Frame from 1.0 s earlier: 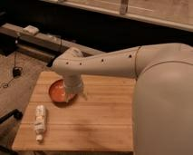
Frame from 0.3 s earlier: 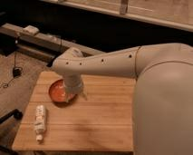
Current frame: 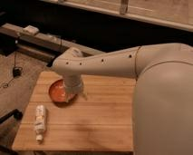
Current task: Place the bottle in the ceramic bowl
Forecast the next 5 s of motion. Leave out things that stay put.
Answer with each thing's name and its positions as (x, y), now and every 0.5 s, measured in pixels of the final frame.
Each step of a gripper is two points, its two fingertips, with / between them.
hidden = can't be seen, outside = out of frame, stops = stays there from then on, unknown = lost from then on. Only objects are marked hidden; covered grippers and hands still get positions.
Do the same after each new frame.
white plastic bottle: (40, 122) (40, 122) (40, 122) (40, 122) (40, 122) (40, 122) (40, 122) (40, 122) (40, 122) (39, 122) (40, 116)
robot's right gripper: (68, 102)/(86, 100) (68, 102)/(86, 100) (68, 102)/(86, 100) (65, 103)/(84, 100) (44, 110)/(64, 106) (32, 115)/(52, 108) (32, 118)/(51, 112) (29, 121)/(48, 115) (29, 123)/(47, 116) (35, 122)/(45, 118) (37, 114)/(39, 114)

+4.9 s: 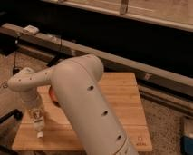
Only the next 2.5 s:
white plastic bottle: (38, 119) (46, 105) (53, 95) (60, 90) (63, 89) (60, 91)
robot's right gripper: (38, 116)/(39, 115) (43, 102)/(45, 102) (55, 91)/(57, 90) (58, 88)/(69, 86) (55, 88)/(74, 85) (54, 88)/(73, 85)

